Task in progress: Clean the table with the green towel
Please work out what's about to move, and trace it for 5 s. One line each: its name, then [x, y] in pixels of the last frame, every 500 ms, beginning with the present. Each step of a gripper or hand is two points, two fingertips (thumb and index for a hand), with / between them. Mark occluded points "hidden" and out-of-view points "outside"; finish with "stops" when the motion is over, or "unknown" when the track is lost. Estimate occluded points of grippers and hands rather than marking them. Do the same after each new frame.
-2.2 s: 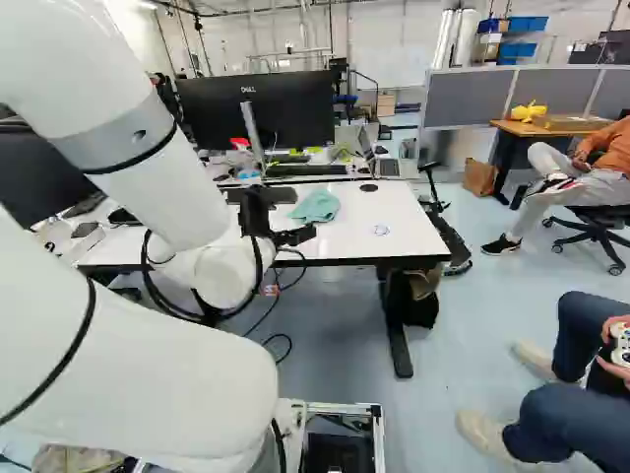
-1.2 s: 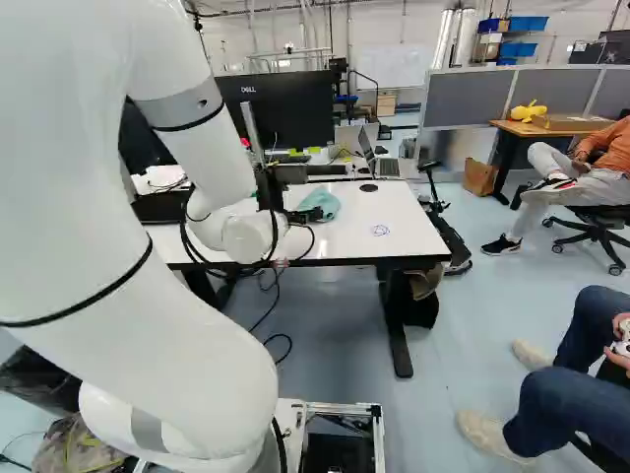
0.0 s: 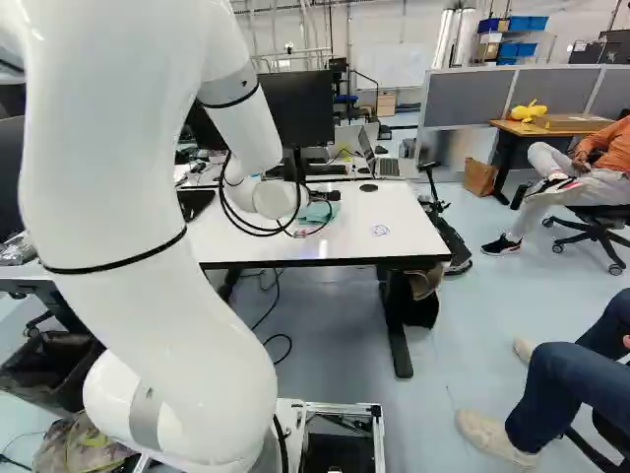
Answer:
green towel: [316, 206] [316, 206] [316, 206] [316, 206] [315, 206] [314, 205] [309, 200] [298, 195] [285, 195] [270, 198] [259, 206]
robot's right gripper: [301, 196]/[338, 197] [310, 200]/[345, 202] [311, 202]/[345, 204] [308, 205]/[340, 206] [314, 205]/[335, 206] [321, 206]/[328, 206] [317, 200]/[324, 200] [304, 191]/[311, 191] [291, 192]/[297, 192] [276, 193]/[283, 193] [264, 200]/[270, 199]

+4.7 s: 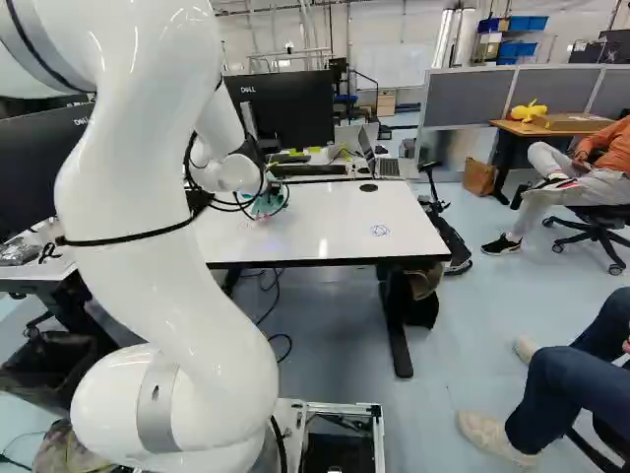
green towel: [264, 200] [255, 209] [252, 215] [252, 217] [252, 217] [247, 219] [240, 222] [233, 225] [231, 230] [240, 233] [250, 234]
robot's right gripper: [271, 195]/[278, 194] [260, 203]/[267, 202] [259, 210]/[266, 209] [260, 213]/[266, 213] [260, 214]/[267, 213] [259, 214]/[265, 213] [248, 214]/[255, 213] [239, 221]/[246, 219] [236, 228]/[243, 227] [247, 230]/[254, 228] [261, 229]/[268, 228]

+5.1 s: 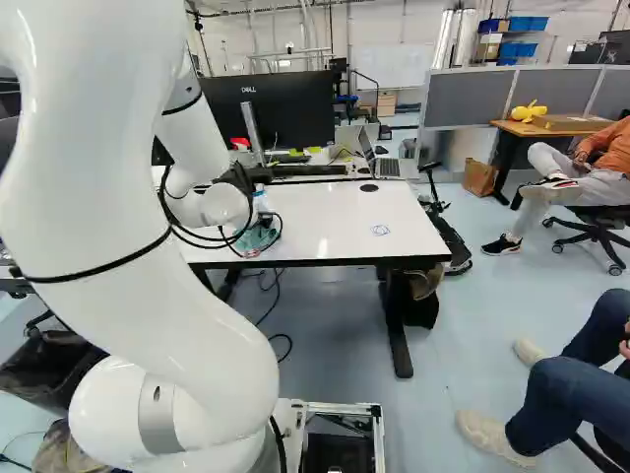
green towel: [253, 234] [259, 226] [253, 220] [241, 222] [230, 227] [230, 232] [239, 233] [250, 229] [250, 229] [245, 232] [239, 235]
white game controller: hidden hidden hidden hidden hidden hidden hidden [628, 343] [617, 334] [596, 319] [576, 304]
human hand on the left: outside outside outside outside outside outside [628, 349]/[618, 347] [628, 350]/[615, 345] [619, 340]/[601, 338] [603, 324]/[578, 325] [586, 308]/[555, 313]
human hand on the right: outside outside outside outside outside outside outside [628, 320]/[623, 331] [618, 314]/[608, 324] [601, 304]/[584, 311] [583, 294]/[559, 299]
robot's right gripper: [264, 228]/[271, 227] [269, 221]/[276, 220] [261, 217]/[268, 216] [248, 217]/[255, 216] [236, 223]/[243, 221] [235, 228]/[243, 227] [249, 227]/[256, 226] [264, 222]/[271, 221] [260, 218]/[267, 217] [254, 223]/[262, 222] [246, 228]/[254, 227]

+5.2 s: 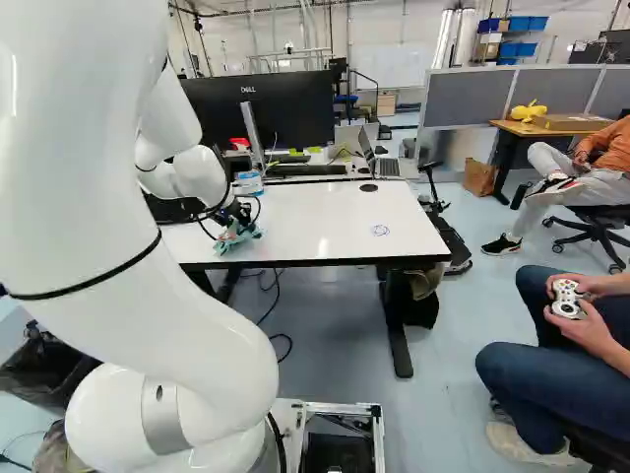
green towel: [236, 236] [230, 241] [230, 243] [241, 235] [257, 221] [274, 215] [290, 210] [305, 206] [321, 204] [335, 209] [348, 216]
white game controller: [568, 299] [572, 300] [578, 301] [596, 306] [618, 315] hidden hidden hidden hidden hidden hidden
human hand on the left: [580, 302]/[546, 308] [583, 303]/[550, 309] [591, 303]/[555, 310] [611, 307]/[571, 315] [627, 321]/[595, 328] outside outside outside outside outside outside
human hand on the right: [576, 290]/[549, 294] [580, 291]/[553, 295] [585, 291]/[557, 296] [603, 294]/[573, 299] [624, 304]/[599, 310] outside outside outside outside outside outside
robot's right gripper: [243, 230]/[250, 229] [237, 238]/[245, 237] [235, 244]/[244, 242] [249, 230]/[257, 230] [264, 215]/[272, 215] [281, 210]/[288, 210] [297, 207]/[304, 208] [312, 203]/[320, 203] [328, 202]/[335, 203] [343, 209]/[351, 210] [359, 218]/[366, 220]

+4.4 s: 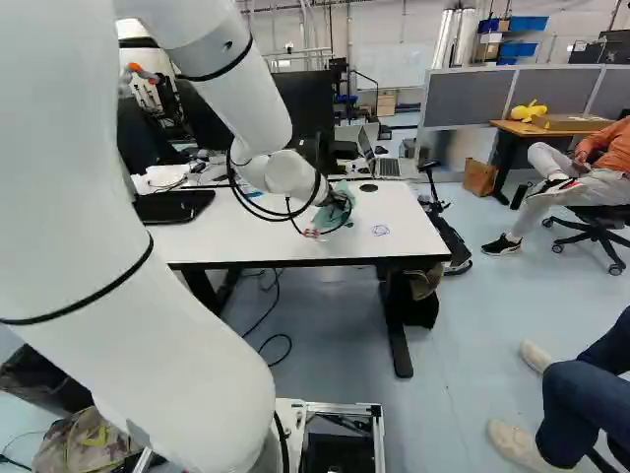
green towel: [333, 208] [346, 215] [356, 222] [354, 227] [353, 230] [353, 230] [360, 227] [363, 229] [366, 232] [363, 233] [359, 227]
robot's right gripper: [340, 207]/[348, 209] [356, 216]/[363, 218] [363, 220]/[371, 221] [361, 226]/[369, 227] [360, 229]/[368, 231] [361, 228]/[368, 230] [366, 227]/[374, 229] [381, 225]/[389, 227] [384, 232]/[391, 234] [369, 234]/[377, 236] [366, 226]/[374, 228]

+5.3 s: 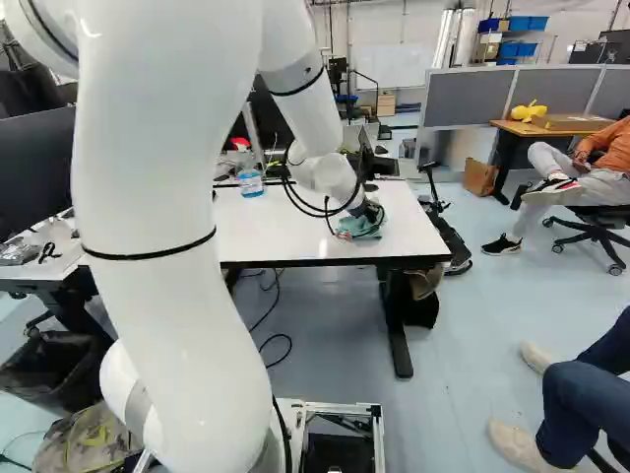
green towel: [361, 223] [372, 226] [371, 229] [358, 230] [350, 230] [345, 230] [340, 230] [333, 228] [327, 220] [326, 207] [323, 200]
white game controller: hidden hidden hidden [626, 363] [626, 354] [625, 339] [624, 324] [623, 318] stops
human hand on the left: outside outside outside [628, 382]/[606, 380] [628, 371]/[605, 370] [628, 352]/[602, 351] [628, 333]/[600, 333] [628, 325]/[598, 326] stops
human hand on the right: outside outside [628, 343]/[622, 358] [628, 342]/[616, 360] [628, 334]/[611, 352] [628, 322]/[610, 337] [628, 310]/[610, 322] [628, 305]/[609, 315] [628, 305]/[609, 315] [627, 305]/[605, 315] [626, 304]/[603, 314]
robot's right gripper: [370, 222]/[377, 224] [385, 225]/[392, 227] [380, 231]/[387, 233] [364, 231]/[372, 233] [361, 226]/[369, 228] [358, 225]/[366, 227] [350, 229]/[358, 231] [340, 227]/[348, 229] [334, 221]/[341, 223] [333, 208]/[341, 209] [332, 200]/[339, 201]

